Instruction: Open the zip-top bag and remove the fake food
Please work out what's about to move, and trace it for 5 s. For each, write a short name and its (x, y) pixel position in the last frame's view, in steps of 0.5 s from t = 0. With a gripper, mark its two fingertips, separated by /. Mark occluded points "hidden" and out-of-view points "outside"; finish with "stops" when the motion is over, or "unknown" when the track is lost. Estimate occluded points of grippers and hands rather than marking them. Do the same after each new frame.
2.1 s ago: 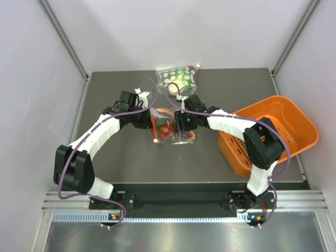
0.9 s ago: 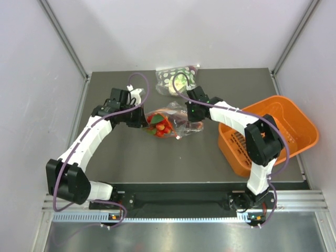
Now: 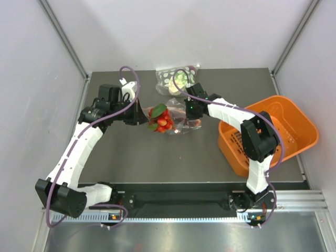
red fake fruit cluster with green leaves: (160, 119) (164, 112) (164, 109) (167, 107) (172, 109) (176, 109) (178, 112) (194, 111) (231, 109) (253, 143) (253, 155)
robot's left gripper: (148, 120)/(148, 120) (149, 114)/(149, 114) (149, 111)/(149, 111) (155, 108)/(155, 108) (159, 107)/(159, 107) (164, 104)/(164, 104) (164, 104)/(165, 103) (158, 105)/(165, 103) (149, 107)/(158, 104) (148, 111)/(158, 109) (146, 115)/(156, 112)
robot's right gripper: (187, 119)/(187, 119) (187, 119)/(187, 119) (181, 115)/(192, 114) (177, 93)/(192, 84) (164, 109)/(176, 98) (160, 114)/(171, 101) (169, 108)/(169, 108) (179, 100)/(180, 99) (237, 95)/(237, 95) (254, 127)/(263, 130) (246, 118)/(265, 122)

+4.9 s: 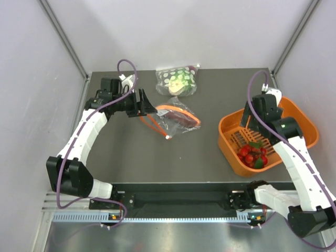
clear zip-top bag with orange zipper: (170, 118) (170, 118) (170, 118) (170, 117) (169, 117) (164, 115) (157, 111) (154, 116) (150, 121) (153, 124) (153, 126)
orange and dark red fake meat slab: (178, 117) (178, 117) (178, 117) (177, 117) (174, 117) (168, 118) (158, 120) (154, 126) (149, 132) (153, 134) (154, 134)
robot's left gripper: (147, 114)/(157, 111) (142, 127)/(153, 123) (143, 136)/(153, 130) (146, 131)/(152, 126) (151, 126)/(151, 126) (149, 108)/(149, 108) (149, 102)/(149, 102) (148, 104)/(148, 104) (149, 109)/(149, 109) (150, 114)/(150, 114) (152, 111)/(152, 111)
robot's right gripper: (247, 121)/(265, 125) (215, 108)/(234, 107) (183, 106)/(200, 102) (168, 111)/(184, 105) (161, 114)/(176, 107) (156, 113)/(170, 105) (148, 106)/(158, 100) (150, 114)/(159, 109) (152, 117)/(156, 114) (149, 124)/(156, 119) (151, 127)/(154, 125)

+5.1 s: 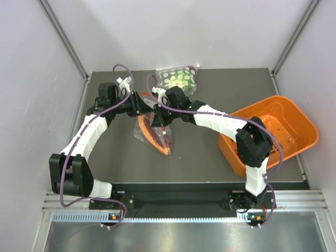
clear zip-top bag with orange zipper: (153, 126) (156, 130) (160, 131) (163, 133) (166, 134) (168, 134) (168, 134) (168, 134) (166, 135) (168, 136) (171, 138)
orange and dark red fake meat slab: (154, 134) (155, 136) (157, 138) (158, 139) (159, 140) (161, 140) (161, 140) (161, 140) (161, 141) (162, 142) (164, 144)
robot's left gripper: (151, 111)/(154, 110) (142, 113)/(152, 112) (135, 123)/(146, 120) (136, 129)/(146, 125) (148, 131)/(148, 131) (148, 130)/(148, 130) (148, 131)/(148, 131) (148, 131)/(148, 131) (149, 132)/(149, 132) (152, 133)/(152, 133) (156, 136)/(156, 136)
robot's right gripper: (152, 126)/(152, 126) (163, 123)/(163, 123) (170, 128)/(170, 128) (169, 128)/(169, 128) (168, 128)/(168, 128) (179, 111)/(189, 111) (190, 110)/(195, 110) (183, 114)/(187, 114) (171, 122)/(175, 122) (172, 130)/(177, 130) (167, 134)/(173, 134)

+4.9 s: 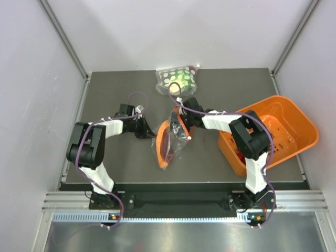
clear zip-top bag with orange zipper: (171, 138) (172, 137) (173, 134) (167, 133) (163, 137) (162, 139) (164, 139) (165, 140) (163, 138) (162, 135) (160, 132)
orange and dark red fake meat slab: (164, 144) (165, 143) (165, 142) (163, 141) (159, 143) (159, 144) (163, 144) (166, 145) (165, 144) (168, 140) (174, 134)
robot's left gripper: (156, 136)/(156, 136) (157, 137)/(157, 137) (156, 137)/(156, 137) (157, 136)/(157, 136) (157, 136)/(157, 136) (159, 130)/(159, 130) (163, 129)/(163, 129) (157, 128)/(157, 128) (149, 127)/(149, 127) (141, 128)/(141, 128) (133, 128)/(133, 128)
robot's right gripper: (168, 134)/(173, 134) (163, 133)/(170, 133) (162, 131)/(166, 131) (151, 132)/(155, 131) (152, 134)/(158, 132) (156, 133)/(164, 131) (164, 133)/(166, 133) (170, 135)/(170, 135) (171, 136)/(171, 136) (173, 134)/(173, 134) (179, 130)/(180, 130)

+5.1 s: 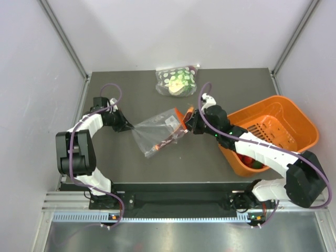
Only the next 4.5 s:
clear zip-top bag with orange zipper: (160, 131) (159, 129) (157, 132) (153, 137) (150, 137) (148, 136) stops
orange and dark red fake meat slab: (176, 132) (187, 117) (197, 102) (216, 90) (237, 96) (252, 114) (255, 129) (260, 139) (264, 142) (264, 143)
robot's left gripper: (133, 128)/(133, 128) (131, 127)/(131, 127) (128, 128)/(128, 128) (122, 126)/(122, 126) (118, 126)/(118, 126) (117, 126)/(117, 126) (116, 126)/(116, 125) (106, 130)/(118, 121) (87, 106)/(102, 96) (85, 108)/(100, 99)
robot's right gripper: (185, 124)/(185, 124) (196, 107)/(196, 107) (203, 95)/(203, 95) (224, 81)/(224, 81) (246, 89)/(247, 89) (261, 109)/(261, 109) (262, 118)/(268, 120) (259, 111)/(279, 120) (255, 101)/(274, 108) (253, 99)/(272, 105)

